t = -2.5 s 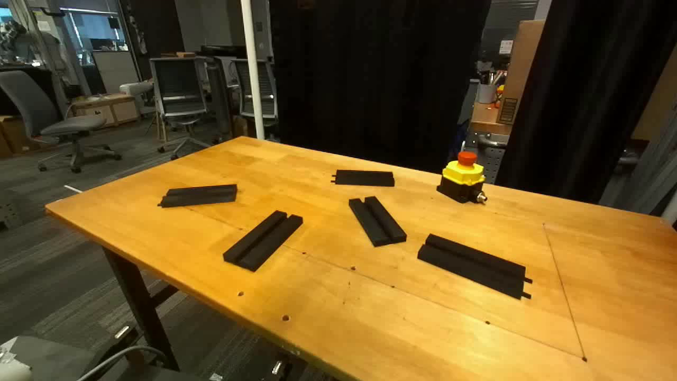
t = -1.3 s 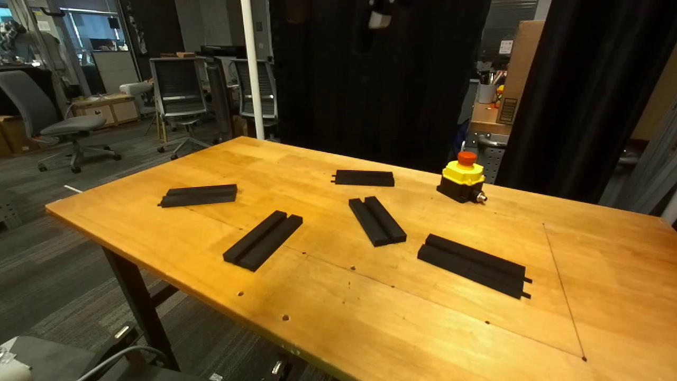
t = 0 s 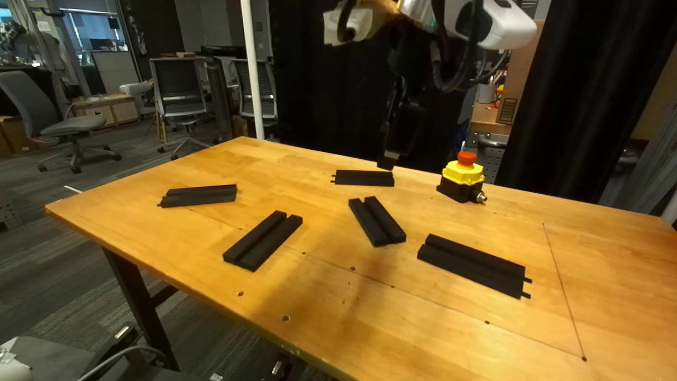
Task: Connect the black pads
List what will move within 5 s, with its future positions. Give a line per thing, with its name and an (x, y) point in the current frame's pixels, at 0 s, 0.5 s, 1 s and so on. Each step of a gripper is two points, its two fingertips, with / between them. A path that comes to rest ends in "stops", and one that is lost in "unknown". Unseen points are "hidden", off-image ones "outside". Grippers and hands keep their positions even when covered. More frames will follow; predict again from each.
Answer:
black grooved pad with pegs: (473, 265) (473, 265) (473, 265) (473, 265) (473, 265) (473, 265) (472, 264) (458, 253) (422, 221) (380, 174) (358, 163)
gripper: (387, 168)/(388, 135) (395, 205)/(410, 175) (419, 229)/(432, 200) (448, 245)/(456, 217) (463, 263)/(465, 234) (450, 270)/(452, 239) (449, 276)/(450, 246) (444, 266)/(445, 244) (404, 231)/(410, 214) (358, 177)/(369, 164) (340, 165)/(357, 152)

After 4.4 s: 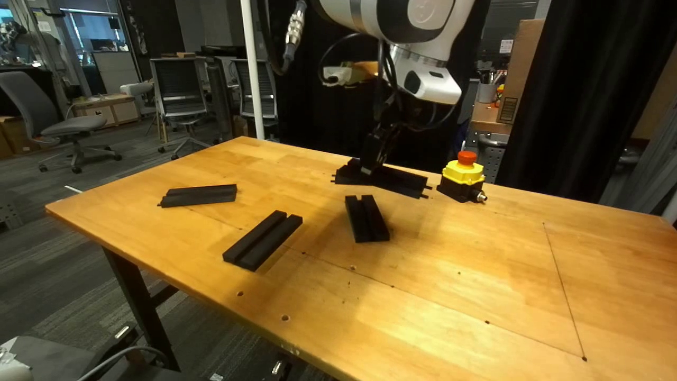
black grooved pad with pegs: (385, 178) (359, 161) (351, 172) (343, 184) (341, 195) (352, 201) (364, 202) (366, 204) (367, 207) stops
gripper: (366, 185)/(377, 172) (341, 163)/(356, 150) (334, 172)/(355, 161) (319, 177)/(344, 170) (317, 189)/(344, 184) (330, 192)/(358, 188) (341, 194)/(369, 190) (343, 193)/(371, 190) (345, 198)/(372, 196) (344, 196)/(373, 195) (341, 193)/(377, 193)

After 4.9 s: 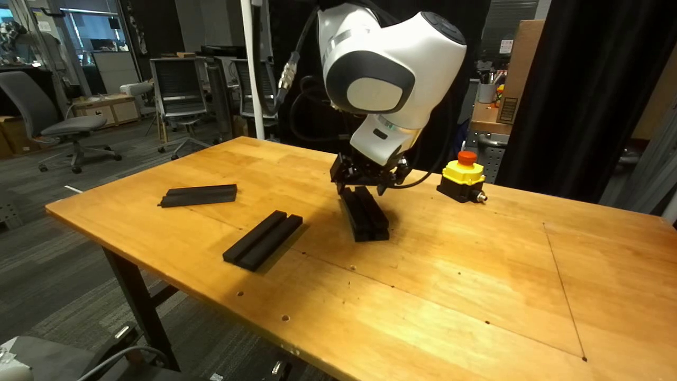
gripper: (340, 193)/(377, 194) (351, 190)/(383, 182) (360, 142)/(379, 133) (362, 146)/(366, 135) (373, 163)/(363, 152) (369, 168)/(353, 159) (361, 172)/(349, 161) (362, 173)/(356, 161) (367, 179)/(363, 167) (372, 189)/(369, 176) (373, 186)/(370, 176)

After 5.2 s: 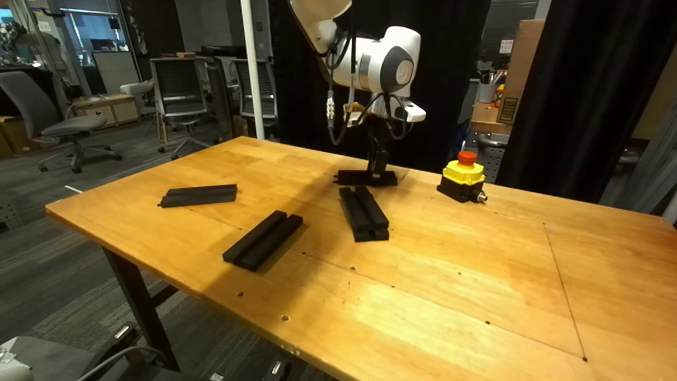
black grooved pad with pegs: (367, 178) (378, 160) (373, 151) (382, 156) (385, 163) (387, 170) (385, 172) (372, 179) (362, 192) (357, 197) (356, 198)
gripper: (374, 186)/(371, 176) (391, 166)/(380, 158) (382, 153)/(364, 147) (396, 160)/(370, 156) (415, 165)/(386, 165) (400, 171)/(374, 175) (395, 168)/(368, 172) (381, 175)/(354, 179) (372, 186)/(344, 190) (366, 192)/(339, 195) (365, 194)/(336, 196)

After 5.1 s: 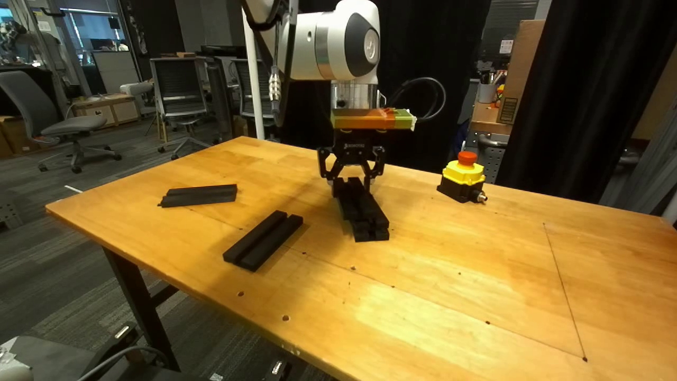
gripper: (366, 195)/(337, 197) (372, 197)/(343, 198) (375, 198)/(345, 199) (381, 195)/(341, 196) (379, 169)/(340, 174) (357, 142)/(322, 151) (327, 141)/(298, 152) (292, 136)/(271, 148) (243, 146)/(223, 158) (218, 157)/(199, 169) (211, 175)/(193, 187)

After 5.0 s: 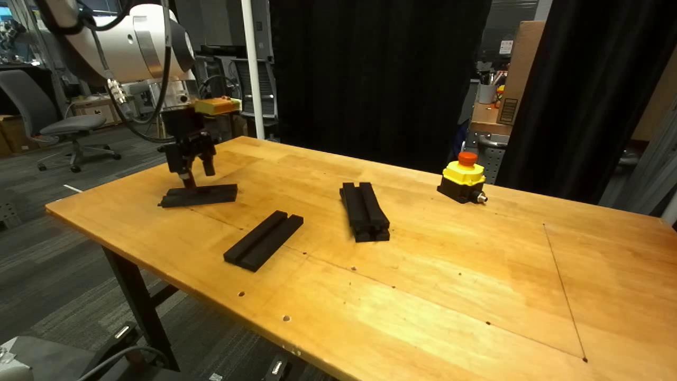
black grooved pad with pegs: (199, 196) (199, 196) (199, 196) (199, 196) (199, 196) (199, 196) (199, 196) (199, 196) (201, 193) (212, 176) (239, 145)
gripper: (211, 175)/(193, 187) (209, 181)/(195, 194) (217, 176)/(208, 190) (220, 173)/(211, 188) (219, 176)/(209, 190) (217, 182)/(208, 197) (216, 186)/(207, 200) (216, 185)/(206, 199) (215, 187)/(208, 198) (226, 170)/(216, 182) (258, 137)/(243, 148)

